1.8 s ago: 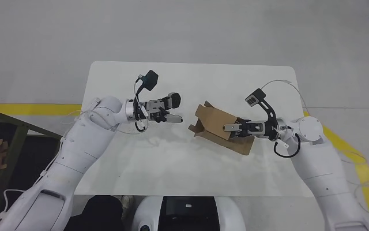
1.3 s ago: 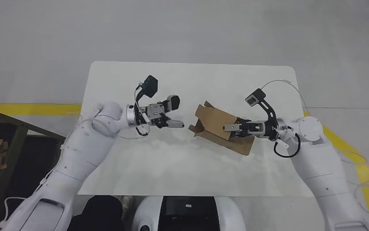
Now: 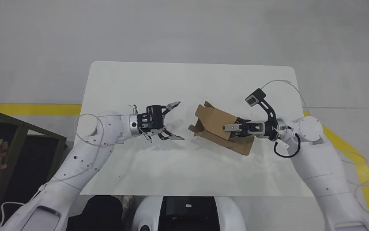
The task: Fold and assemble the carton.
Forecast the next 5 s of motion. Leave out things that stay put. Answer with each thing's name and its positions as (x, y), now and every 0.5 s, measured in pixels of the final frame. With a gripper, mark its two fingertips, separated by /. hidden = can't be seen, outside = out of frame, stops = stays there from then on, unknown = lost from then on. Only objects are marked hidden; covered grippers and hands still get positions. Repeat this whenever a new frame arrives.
brown cardboard carton: (219, 128) (216, 131) (216, 134) (215, 135) stops
robot's left gripper: (180, 101)/(184, 140) (185, 117)/(183, 156) (194, 124)/(190, 163) (200, 125)/(193, 166) (202, 127)/(195, 165) (202, 128)/(196, 164) (202, 132)/(198, 158) (203, 134)/(200, 154) (199, 129)/(197, 146) (200, 131)/(198, 147) (195, 129)/(194, 140)
robot's right gripper: (223, 128)/(223, 128) (220, 131)/(220, 131) (218, 135)/(218, 135) (216, 138)/(216, 138) (214, 139)/(214, 140) (215, 139)/(215, 140) (216, 140)/(216, 140) stops

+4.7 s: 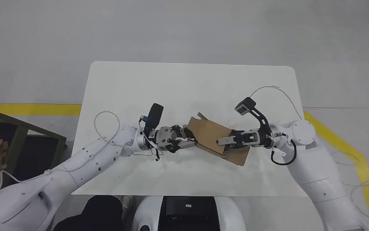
brown cardboard carton: (216, 139) (216, 138) (215, 138) (214, 138) (215, 139) (214, 142) (208, 149) (206, 149) (208, 144) stops
robot's left gripper: (197, 130)/(196, 144) (195, 129)/(194, 137) (200, 132)/(199, 141) (200, 132)/(199, 143) (200, 131)/(198, 146) (177, 105)/(178, 138) (175, 93)/(182, 121) (186, 98)/(191, 130) (190, 101)/(195, 135) (192, 101)/(196, 136) (192, 101)/(197, 137)
robot's right gripper: (216, 142)/(216, 142) (216, 143)/(216, 143) (215, 141)/(215, 141) (216, 140)/(215, 141) (216, 140)/(216, 140) (216, 143)/(216, 143) (211, 156)/(210, 156) (210, 148)/(210, 148) stops

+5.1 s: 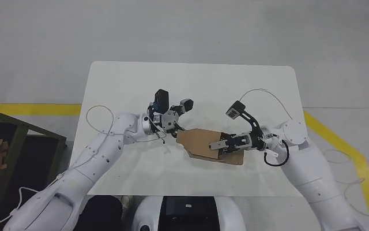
brown cardboard carton: (207, 146) (211, 141) (213, 137) (212, 139) (213, 137) (216, 136) (214, 139) stops
robot's left gripper: (192, 101)/(197, 136) (186, 97)/(192, 131) (186, 103)/(191, 138) (194, 103)/(198, 140) (197, 104)/(201, 141) (179, 99)/(187, 134) (179, 97)/(186, 135) (182, 100)/(189, 136) (182, 99)/(189, 135) (182, 101)/(189, 135) (179, 98)/(187, 131)
robot's right gripper: (209, 147)/(209, 147) (214, 141)/(213, 141) (215, 137)/(215, 137) (213, 140)/(213, 140) (215, 137)/(215, 137) (218, 134)/(218, 134) (215, 139)/(215, 139) (214, 139)/(214, 140) stops

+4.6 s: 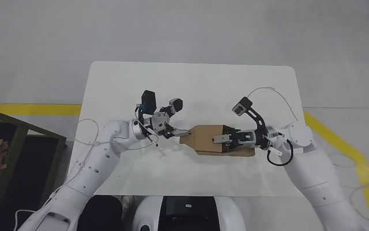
brown cardboard carton: (212, 140) (212, 140) (213, 140) (212, 141) (212, 141) (211, 141) (213, 141) (213, 142) (210, 145) (205, 152) (204, 152)
robot's left gripper: (182, 101)/(189, 134) (180, 99)/(188, 133) (187, 104)/(194, 139) (190, 105)/(196, 141) (191, 104)/(197, 140) (191, 104)/(197, 140) (191, 103)/(197, 140) (177, 102)/(186, 137) (187, 123)/(188, 162) (191, 128)/(188, 165) (191, 131)/(188, 167)
robot's right gripper: (212, 140)/(212, 140) (212, 139)/(212, 139) (212, 139)/(212, 139) (210, 140)/(210, 140) (211, 140)/(210, 140) (210, 140)/(210, 141) (210, 140)/(210, 140) (211, 140)/(210, 140) (207, 144)/(207, 144) (200, 153)/(200, 153) (201, 149)/(201, 153)

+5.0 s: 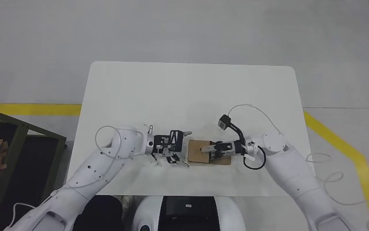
brown cardboard carton: (204, 152) (205, 151) (204, 151) (204, 152) (202, 153) (206, 152) (204, 148) (194, 141) (194, 140) (200, 144) (201, 146)
robot's left gripper: (191, 131)/(188, 167) (193, 133)/(190, 169) (193, 131)/(190, 167) (195, 132)/(193, 168) (192, 133)/(190, 168) (185, 129)/(185, 164) (186, 126)/(187, 162) (175, 121)/(179, 156) (180, 126)/(185, 161) (185, 123)/(190, 157) (191, 126)/(191, 162)
robot's right gripper: (201, 149)/(201, 153) (209, 142)/(202, 150) (206, 142)/(199, 151) (206, 142)/(195, 152) (202, 142)/(192, 153) (206, 139)/(199, 149) (206, 136)/(200, 148) (196, 124)/(191, 136) (199, 125)/(194, 135) (204, 130)/(200, 140) (202, 134)/(198, 143)

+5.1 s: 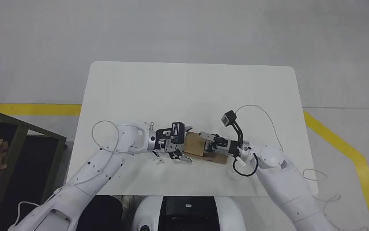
brown cardboard carton: (201, 147) (201, 146) (201, 142) (199, 139) (197, 138) (195, 137) (195, 138) (195, 140) stops
robot's left gripper: (191, 127)/(191, 163) (193, 127)/(192, 160) (190, 126)/(191, 155) (187, 124)/(188, 149) (184, 122)/(186, 149) (182, 120)/(185, 153) (183, 119)/(185, 155) (186, 121)/(187, 157) stops
robot's right gripper: (201, 134)/(197, 143) (200, 132)/(196, 142) (204, 131)/(200, 141) (221, 130)/(216, 137) (210, 153)/(211, 154) (206, 153)/(206, 153) (202, 148)/(202, 148) (198, 145)/(198, 145) (194, 144)/(194, 144) (193, 141)/(193, 142) (207, 138)/(208, 138)

